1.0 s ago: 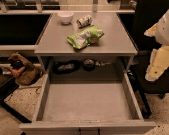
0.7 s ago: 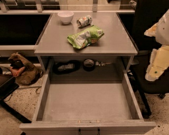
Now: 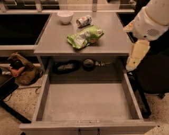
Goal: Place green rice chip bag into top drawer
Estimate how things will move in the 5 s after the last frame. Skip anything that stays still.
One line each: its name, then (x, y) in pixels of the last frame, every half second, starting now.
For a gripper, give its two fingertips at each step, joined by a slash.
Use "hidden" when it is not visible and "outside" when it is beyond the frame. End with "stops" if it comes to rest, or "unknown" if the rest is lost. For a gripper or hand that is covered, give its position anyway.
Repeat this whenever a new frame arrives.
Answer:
green rice chip bag: (86, 37) (86, 37) (86, 37) (86, 37) (86, 37) (86, 37) (86, 37) (85, 37) (85, 38) (86, 38) (91, 39)
robot gripper with yellow fingers: (129, 69)/(124, 29) (112, 62)/(106, 27) (109, 61)/(102, 27) (101, 57)/(93, 26) (97, 55)/(88, 26) (93, 52)/(84, 25) (90, 47)/(81, 20) (88, 48)/(80, 25) (86, 45)/(81, 31) (86, 43)/(82, 32) (91, 42)/(87, 32)

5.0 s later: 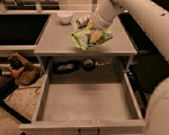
green rice chip bag: (91, 39) (95, 44) (94, 50) (95, 60) (92, 75) (87, 85) (84, 88) (82, 95) (82, 99) stops
robot gripper with yellow fingers: (91, 42)/(87, 32) (94, 49)/(90, 37) (94, 55)/(89, 43) (94, 65)/(89, 52) (91, 80)/(87, 67) (87, 90)/(82, 77) (85, 93)/(80, 80) (83, 100)/(78, 88) (81, 103)/(78, 92) (80, 104)/(77, 93) (80, 104)/(77, 93)

